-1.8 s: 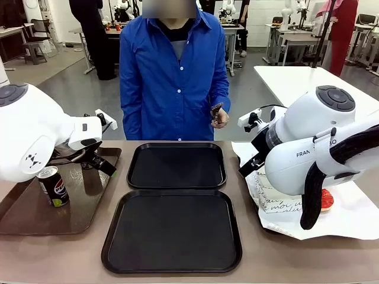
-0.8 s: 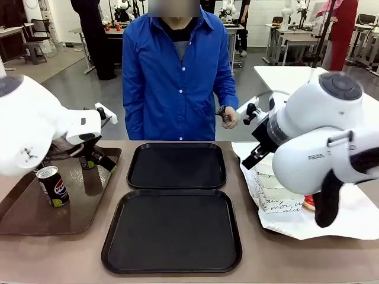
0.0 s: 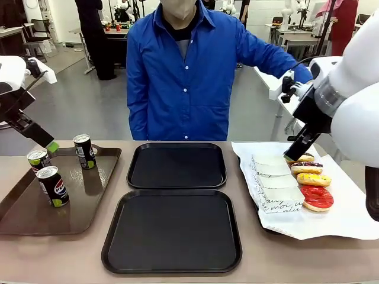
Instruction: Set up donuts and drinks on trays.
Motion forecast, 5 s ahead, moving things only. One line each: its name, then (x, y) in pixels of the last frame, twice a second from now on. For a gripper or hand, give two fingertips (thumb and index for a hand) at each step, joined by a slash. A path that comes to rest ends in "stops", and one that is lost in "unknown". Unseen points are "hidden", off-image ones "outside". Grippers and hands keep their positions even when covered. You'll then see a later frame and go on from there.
chocolate glazed donut: (300, 159) (300, 159) (303, 150) (306, 141) (301, 127) (295, 112) (260, 99) (197, 107) (178, 125) (189, 144) (204, 164)
white paper donut holder: (269, 162) (269, 162) (269, 162) (269, 162) (265, 155) (260, 146) (226, 134) (182, 129) (176, 136) (188, 151) (203, 170)
metal tongs: hidden (315, 134) (315, 129) (314, 124) (305, 116) (293, 108) (266, 102) (223, 106) (211, 104) (224, 99) (242, 97)
hand on the left: outside outside outside (174, 121)/(172, 126) (196, 125)/(196, 133) (225, 131)/(226, 141) (214, 127)/(215, 137) (171, 118)/(170, 125) (165, 124)/(165, 130) (172, 136)/(171, 144) (179, 149)/(177, 157)
hand on the right: (310, 101)/(316, 107) (326, 130)/(335, 128) (318, 126)/(328, 126) (311, 122)/(322, 124) (300, 116)/(310, 119) (288, 109)/(296, 113) (265, 102)/(269, 109) (226, 104)/(226, 111) (217, 102)/(218, 111) (228, 97)/(231, 109) (239, 96)/(242, 106)
robot's left gripper: (55, 149)/(34, 133) (45, 128)/(26, 132) (2, 116)/outside outside outside outside outside outside (4, 112)/outside (41, 154)/(4, 159) (52, 156)/(16, 159)
robot's right gripper: (304, 135)/(286, 157) (316, 152)/(301, 160) (364, 167)/(359, 146) outside outside stops

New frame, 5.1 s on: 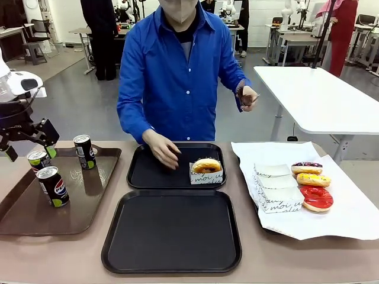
black Pepsi can: (53, 186) (53, 186) (53, 186) (53, 186) (53, 186) (53, 186) (52, 187) (50, 188) (47, 189) (48, 179) (50, 170)
purple sprinkled donut: (307, 169) (307, 169) (307, 169) (307, 169) (307, 169) (307, 169) (307, 169) (306, 169) (302, 161) (290, 139) (278, 116)
white paper donut holder: (273, 174) (273, 174) (273, 174) (273, 174) (273, 174) (273, 174) (273, 174) (273, 174) (272, 171) (264, 159) (257, 147)
metal tongs: (245, 96) (229, 93) (220, 91) (218, 92) (234, 99) (285, 114) (318, 128) (330, 138) (324, 131) (307, 119) (291, 107)
hand on the left: (180, 152)/(178, 160) (148, 149)/(145, 156) (135, 148)/(131, 154) (133, 148)/(129, 154) (129, 147)/(126, 153) (139, 141)/(135, 145) (148, 132)/(144, 134) (155, 123)/(152, 126) (183, 119)/(181, 124) (205, 124)/(204, 131) (228, 129)/(228, 137)
hand on the right: (242, 96)/(244, 106) (224, 95)/(227, 108) (216, 95)/(218, 108) (215, 95)/(217, 108) (230, 99)/(235, 110) (282, 110)/(297, 116) (317, 124)/(328, 132) (331, 136)/(338, 147) (323, 128)/(333, 139) (306, 116)/(315, 126) (289, 104)/(297, 114)
robot's left gripper: (52, 156)/(16, 159) (52, 158)/(17, 160) (56, 169)/(23, 168) (57, 174)/(25, 174) (63, 177)/(32, 177) (66, 178)/(35, 179) (64, 182)/(39, 184) (56, 184)/(46, 185) (58, 183)/(38, 183) (65, 157)/(43, 156) (63, 158)/(41, 157)

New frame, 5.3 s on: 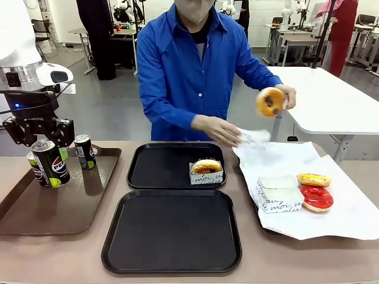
black Pepsi can: (52, 164) (69, 160) (115, 158) (96, 162) (40, 163) (36, 164) (32, 165) (51, 164) (103, 161) (156, 157) (156, 158)
purple sprinkled donut: (271, 102) (200, 111) (191, 129) (203, 168) (212, 198) (211, 211) (209, 224) (208, 231) stops
white paper donut holder: (253, 139) (199, 128) (191, 141) (203, 178) (211, 209) (209, 220) (208, 231) (207, 237) stops
metal tongs: (281, 99) (231, 101) (226, 99) (239, 96) (243, 95) (233, 95) (222, 95) (222, 97) (235, 102) (249, 108) (298, 118)
hand on the left: (241, 133)/(242, 141) (186, 114)/(185, 121) (178, 126)/(175, 136) (188, 160)/(185, 173) (187, 178)/(185, 192) (166, 165)/(164, 176) (146, 152)/(143, 160) (135, 145)/(131, 150) (137, 145)/(134, 151) (139, 146)/(136, 151) outside
hand on the right: (278, 96)/(287, 106) (236, 95)/(237, 104) (231, 93)/(234, 102) (243, 90)/(252, 100) (244, 92)/(254, 100) (234, 93)/(243, 103) (224, 94)/(232, 106) (223, 96)/(231, 108) (236, 100)/(245, 110) (249, 104)/(259, 112) (298, 111)/(311, 120)
robot's left gripper: (63, 159)/(41, 157) (81, 156)/(61, 154) (128, 155)/(111, 152) (122, 161)/(105, 155) (30, 163)/(8, 155) (41, 166)/(20, 157) (42, 164)/(21, 155) (79, 154)/(60, 147) (156, 158)/(141, 154) (165, 156)/(151, 152) (164, 158)/(150, 154)

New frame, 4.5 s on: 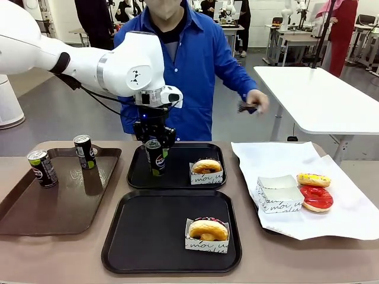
yellow glazed donut: (314, 180) (314, 180) (314, 179) (313, 177) (313, 175) (305, 163) (293, 143) (285, 121) (283, 115) (277, 110) (250, 100)
white paper donut holder: (277, 187) (277, 187) (277, 187) (277, 187) (277, 187) (277, 187) (277, 187) (277, 187) (277, 187) (261, 168) (220, 129)
metal tongs: (249, 108) (298, 118) (320, 126) (324, 133) (329, 141) (317, 140) (293, 133) (273, 124) (270, 120) (267, 117) (251, 108)
hand on the left: (139, 146)/(136, 151) outside outside outside (152, 142)/(149, 148) (152, 140)/(150, 146) (153, 137)/(150, 143) (206, 124)/(202, 128) (253, 163)/(251, 170) (248, 158)/(246, 169) (210, 118)/(208, 128)
hand on the right: (249, 104)/(259, 112) (298, 111)/(311, 120) (319, 119)/(331, 129) (323, 126)/(334, 137) (327, 133)/(337, 145) (312, 134)/(322, 142) (285, 130)/(295, 131) (268, 122)/(275, 129) (265, 118)/(270, 127) (261, 116)/(267, 124) (248, 110)/(252, 118)
robot's left gripper: (165, 156)/(151, 152) (164, 158)/(150, 154) (168, 159)/(149, 153) (169, 153)/(147, 146) (162, 146)/(138, 137) (149, 159)/(126, 150) (155, 154)/(131, 145) (128, 123)/(102, 119) (60, 114)/(31, 115) (45, 125)/(15, 126) (44, 124)/(15, 126)

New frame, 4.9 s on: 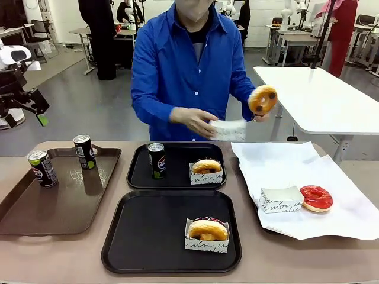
yellow glazed donut: (262, 100) (199, 98) (175, 114) (172, 124) (186, 135) (201, 149) stops
white paper donut holder: (228, 130) (188, 125) (173, 127) (173, 132) (186, 141) (201, 154) stops
metal tongs: (259, 109) (218, 101) (205, 104) (209, 106) (239, 110) (242, 110) (236, 110) (228, 108) (243, 121) (264, 137) (284, 154)
hand on the left: (217, 119)/(216, 130) (179, 112)/(177, 121) (163, 110)/(161, 121) (162, 116)/(160, 127) (174, 130)/(175, 139) (182, 144)/(184, 151) (149, 138)/(147, 142) (127, 140)/(124, 146) (127, 142)/(123, 148) (131, 142)/(127, 148) (135, 143)/(131, 149)
hand on the right: (254, 112)/(258, 120) (223, 101)/(225, 108) (210, 100)/(210, 107) (213, 102)/(215, 111) (230, 110)/(234, 122) (231, 108)/(235, 121) (224, 109)/(227, 121) (216, 108)/(219, 120) (233, 118)/(233, 128) (257, 129)/(253, 138) (281, 141)/(273, 148)
robot's left gripper: (44, 124)/(15, 126) (44, 124)/(15, 126) (44, 142)/(16, 140) (47, 152)/(20, 149) (52, 155)/(25, 153) (50, 159)/(23, 157) (51, 163)/(25, 161) (52, 164)/(26, 162) (53, 165)/(29, 164) (50, 164)/(37, 164) (41, 167)/(39, 167)

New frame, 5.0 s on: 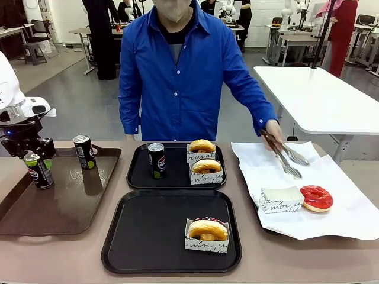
black Pepsi can: (39, 170) (39, 169) (39, 162) (46, 163) (42, 167) (69, 175) (95, 178) (109, 181) (99, 176) (61, 161) (39, 152)
red glazed donut: (316, 198) (317, 199) (317, 198) (313, 177) (285, 135) (275, 118) (276, 116) (259, 114) (214, 101) (184, 103) (166, 104)
white paper donut holder: (282, 200) (282, 200) (282, 201) (282, 201) (282, 201) (282, 201) (275, 195) (232, 162) (164, 127) (166, 117) (166, 112)
metal tongs: (284, 154) (301, 167) (303, 168) (296, 155) (271, 126) (263, 113) (261, 112) (251, 111) (224, 100) (210, 96) (201, 93)
hand on the left: (135, 143)/(131, 149) (141, 141)/(138, 146) (143, 137)/(141, 143) (150, 125)/(148, 131) (183, 117)/(181, 122) (256, 186)/(250, 195) (265, 195)/(261, 205) (218, 155)/(218, 167) (151, 116)/(152, 127) (153, 108)/(154, 117) (155, 103)/(156, 111)
hand on the right: (281, 141)/(273, 148) (295, 157)/(285, 160) (297, 160)/(288, 161) (290, 148)/(282, 153) (266, 122)/(261, 128) (259, 111)/(252, 117) (257, 109)/(251, 115) (248, 109)/(245, 117) (227, 99)/(230, 110) (215, 92)/(216, 102) (208, 88)/(207, 96)
robot's left gripper: (41, 167)/(39, 167) (47, 167)/(31, 166) (47, 157)/(32, 153) (52, 160)/(39, 155) (50, 164)/(37, 159) (79, 174)/(67, 166) (104, 177)/(93, 168) (119, 181)/(108, 171) (106, 172)/(93, 162) (48, 149)/(30, 139) (48, 148)/(31, 139)

